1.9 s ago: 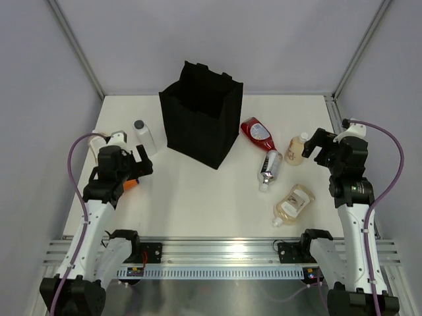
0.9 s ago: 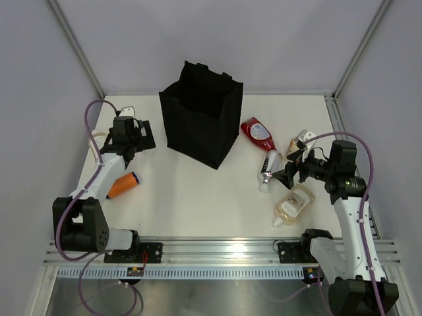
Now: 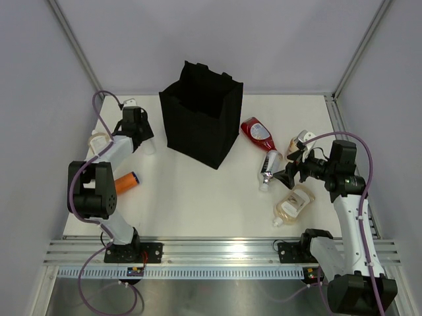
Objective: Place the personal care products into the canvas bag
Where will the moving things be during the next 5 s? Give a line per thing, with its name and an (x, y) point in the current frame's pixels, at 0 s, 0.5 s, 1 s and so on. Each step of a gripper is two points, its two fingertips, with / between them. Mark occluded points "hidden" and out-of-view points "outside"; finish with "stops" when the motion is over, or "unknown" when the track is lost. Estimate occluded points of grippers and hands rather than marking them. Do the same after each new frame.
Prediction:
white bottle with dark cap: (145, 138) (148, 142) (159, 103) (187, 89) (210, 97) hidden hidden hidden hidden hidden hidden
robot's left gripper: (139, 136)/(148, 132) (139, 139)/(149, 136) (145, 116)/(157, 114) (184, 68)/(196, 67) (202, 98)/(212, 98) (211, 105)/(229, 106) (207, 89)/(227, 93) (160, 112)/(184, 118) (156, 157)/(178, 162) (162, 164)/(182, 168) (177, 166)/(193, 172)
robot's right gripper: (274, 174)/(287, 157) (275, 174)/(289, 156) (275, 174)/(289, 157) (275, 174)/(289, 157) (276, 174)/(289, 158) (275, 175)/(289, 159) (278, 168)/(293, 153) (296, 141)/(319, 141) (293, 150)/(312, 143) (291, 151)/(309, 143) (289, 150)/(304, 144)

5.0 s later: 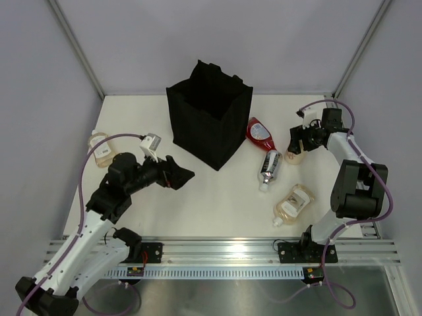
cream pump bottle: (296, 149) (297, 151) (295, 147) (288, 144) (256, 107) (212, 77) hidden hidden (216, 123) stops
robot's left gripper: (178, 166)/(194, 173) (212, 174)/(225, 190) (246, 161)/(258, 180) (257, 152)/(268, 174) (207, 169)/(223, 188) (176, 173)/(197, 183) (162, 177)/(185, 180) (157, 180)/(178, 175) (142, 182)/(155, 162) (133, 192)/(133, 170) (122, 192)/(121, 172)
robot's right gripper: (290, 149)/(304, 144) (291, 150)/(307, 146) (295, 141)/(309, 142) (288, 140)/(299, 140) (260, 106)/(269, 104) (211, 72)/(223, 65) (207, 125)/(217, 113) (210, 127)/(221, 112) (229, 92)/(243, 72) (261, 156)/(272, 143) (267, 164)/(276, 152)

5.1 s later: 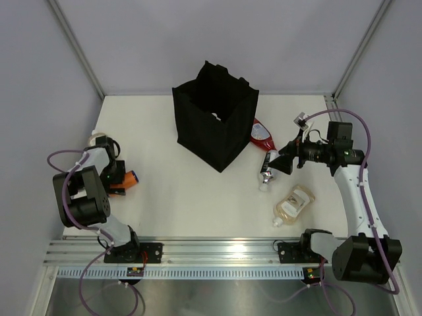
orange pump bottle: (120, 184) (123, 181) (148, 156) (184, 83) (215, 84) (211, 109) (210, 116) hidden hidden hidden hidden
shiny silver bottle: (269, 169) (269, 169) (269, 169) (269, 169) (269, 169) (269, 169) (269, 169) (269, 169) (269, 169) (274, 166) (287, 143)
robot's left gripper: (123, 194)/(123, 176) (128, 187)/(130, 176) (148, 165)/(153, 155) (186, 87)/(195, 83) (212, 102)/(223, 100) (204, 116)/(224, 117) (195, 97)/(217, 100) (146, 146)/(169, 145) (147, 176)/(166, 170) (150, 179)/(168, 171) (154, 181)/(171, 173)
robot's right gripper: (269, 164)/(279, 152) (276, 162)/(286, 151) (279, 162)/(289, 151) (280, 162)/(290, 151) (282, 161)/(293, 151) (283, 161)/(294, 152) (285, 160)/(298, 154) (273, 153)/(291, 158) (262, 163)/(279, 171) (266, 163)/(281, 170) (283, 153)/(292, 161)

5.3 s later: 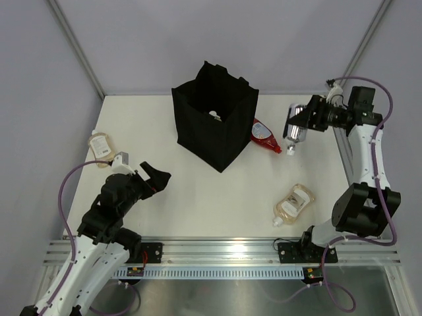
shiny silver bottle: (295, 127) (239, 84) hidden hidden hidden hidden hidden hidden hidden hidden hidden
amber soap bottle with white label: (102, 149) (102, 149) (102, 149) (102, 149) hidden (102, 149) (102, 149) (102, 149) (102, 149) (122, 148) (140, 150)
robot's left gripper: (152, 182)/(169, 174) (143, 176)/(162, 169) (137, 173)/(158, 166) (133, 166)/(155, 157) (113, 166)/(132, 152) (98, 155)/(117, 142) (90, 156)/(110, 146) (92, 152)/(111, 143) (97, 158)/(113, 149) (119, 155)/(134, 146) (142, 158)/(153, 148)
robot's right gripper: (288, 121)/(298, 124) (225, 74)/(236, 66) (209, 115)/(220, 108) (211, 113)/(223, 102) (255, 98)/(269, 81) (262, 184)/(269, 167) (266, 176)/(274, 161) (270, 173)/(278, 159) (273, 170)/(280, 156) (277, 170)/(284, 155) (278, 172)/(285, 157)

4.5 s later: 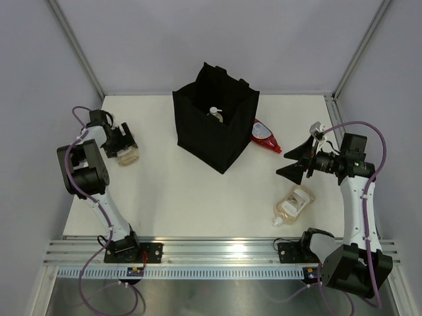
amber soap bottle with white label: (123, 148) (141, 150) (143, 133) (158, 101) (211, 80) (216, 102) (221, 114) hidden hidden hidden hidden
robot's left gripper: (121, 155)/(136, 146) (143, 158)/(154, 148) (146, 143)/(153, 130) (156, 108)/(163, 98) (209, 85)/(220, 77) (210, 108)/(225, 100) (207, 112)/(225, 106) (194, 90)/(214, 92) (148, 127)/(172, 133) (141, 160)/(165, 164) (147, 166)/(169, 167)
robot's right gripper: (277, 170)/(284, 155) (278, 172)/(285, 157) (279, 172)/(286, 157) (279, 171)/(286, 157) (280, 171)/(287, 157) (280, 172)/(287, 157) (282, 173)/(292, 157) (301, 179)/(307, 154) (307, 218)/(302, 195) (299, 211)/(289, 190) (292, 209)/(283, 190)

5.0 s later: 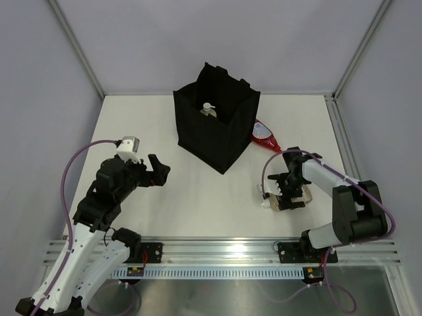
amber soap bottle with white label: (288, 198) (284, 195) (280, 188) (282, 166) (266, 95) (220, 83) (221, 109) hidden hidden hidden (228, 123)
robot's left gripper: (147, 166)/(169, 167) (149, 169)/(170, 169) (150, 170)/(170, 170) (150, 172)/(170, 171) (150, 173)/(170, 172) (150, 175)/(170, 174) (153, 177)/(173, 176) (155, 178)/(173, 177) (158, 179)/(177, 179) (165, 179)/(182, 178) (167, 178)/(184, 177)
robot's right gripper: (291, 209)/(283, 189) (283, 203)/(283, 185) (274, 196)/(282, 182) (274, 172)/(285, 162) (255, 101)/(270, 91) (206, 82)/(223, 73) (209, 120)/(222, 108) (235, 94)/(249, 74) (267, 113)/(285, 115) (259, 127)/(276, 127) (252, 139)/(269, 134)

